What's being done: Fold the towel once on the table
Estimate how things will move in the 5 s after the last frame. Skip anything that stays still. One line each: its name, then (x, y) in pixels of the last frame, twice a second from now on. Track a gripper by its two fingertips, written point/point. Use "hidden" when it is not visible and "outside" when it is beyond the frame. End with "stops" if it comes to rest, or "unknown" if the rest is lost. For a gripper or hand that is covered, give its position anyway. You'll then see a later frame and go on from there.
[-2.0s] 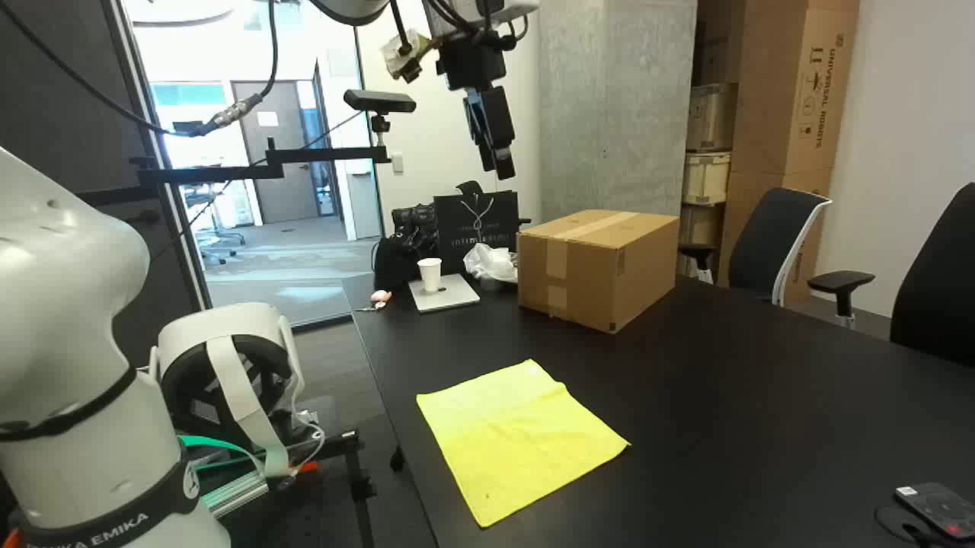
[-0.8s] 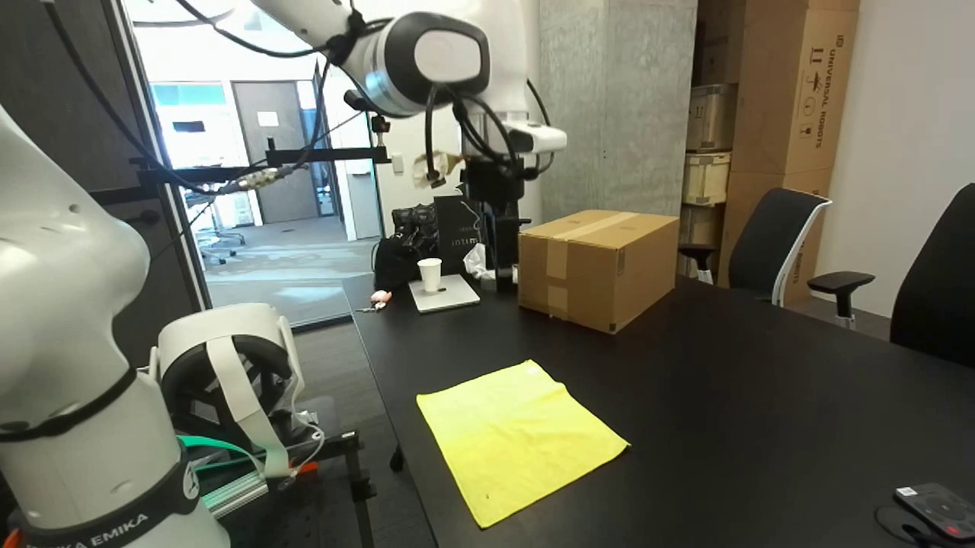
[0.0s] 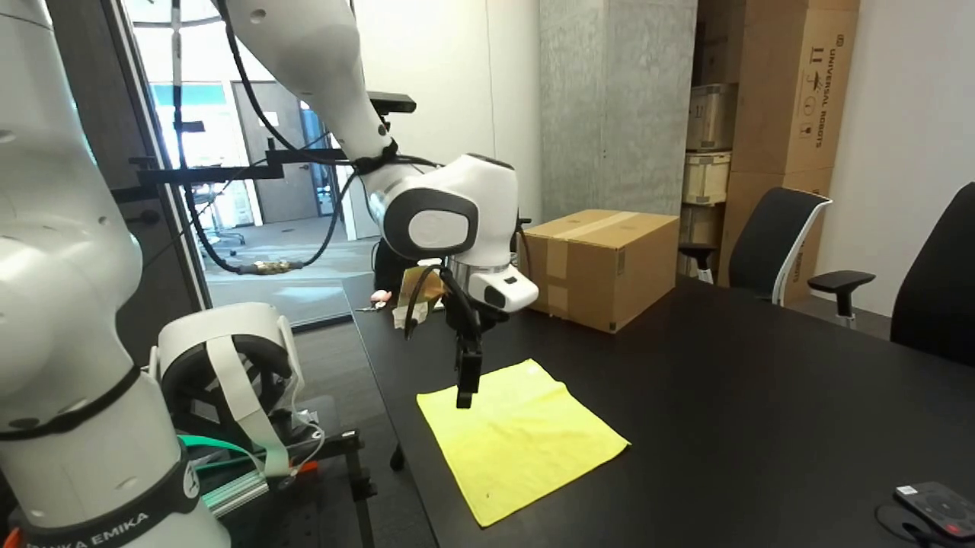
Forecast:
gripper: (465, 406)/(461, 372) (440, 454)/(438, 414) (445, 475)/(444, 435) (468, 501)/(470, 458) (486, 500)/(484, 456) (502, 518)/(495, 471) (504, 528)/(497, 480) (503, 517)/(495, 472) (497, 502)/(493, 480) (489, 486)/(489, 481) (496, 473)/(496, 468)

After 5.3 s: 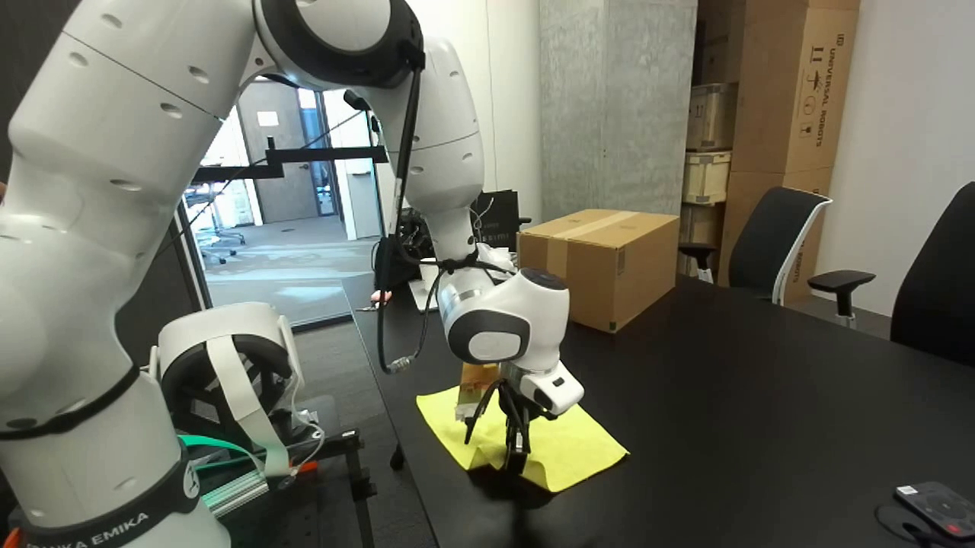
yellow towel: (521, 431) (533, 424) (553, 417) (565, 418) stops
gripper: (511, 466)/(511, 461) (545, 436)/(545, 432) (574, 396)/(574, 392) (614, 412)/(614, 398) (590, 415)/(589, 385) (516, 387)/(512, 362) (484, 396)/(475, 375) (474, 404)/(462, 384) (474, 405)/(458, 388) (488, 396)/(467, 382) (496, 401)/(473, 386)

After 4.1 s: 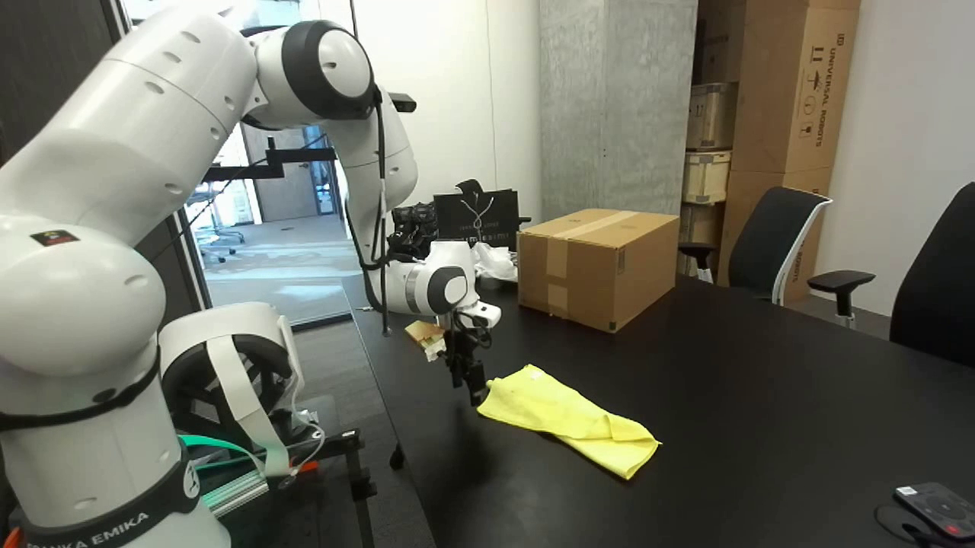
gripper: (476, 403)/(459, 387) (490, 395)/(468, 381) (497, 403)/(473, 386) (497, 417)/(473, 399) (498, 417)/(473, 399) (497, 414)/(478, 400) (492, 408)/(488, 405) (493, 409)/(491, 407) (505, 392)/(502, 390) (518, 371)/(516, 370) (539, 364)/(537, 363)

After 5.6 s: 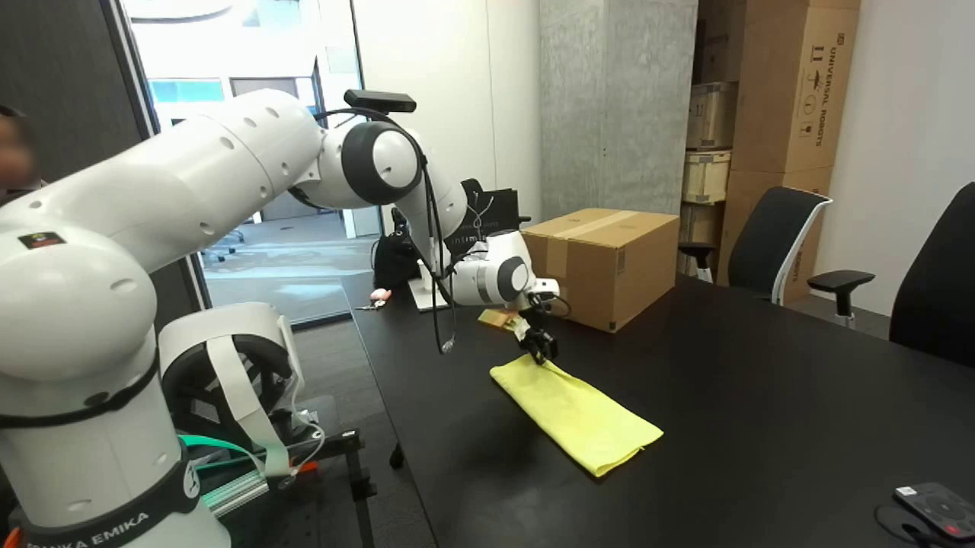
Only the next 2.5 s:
gripper: (545, 365)/(542, 364) (546, 338)/(531, 333) (539, 323)/(520, 314) (492, 318)/(482, 308) (447, 311)/(442, 302) (433, 309)/(428, 299)

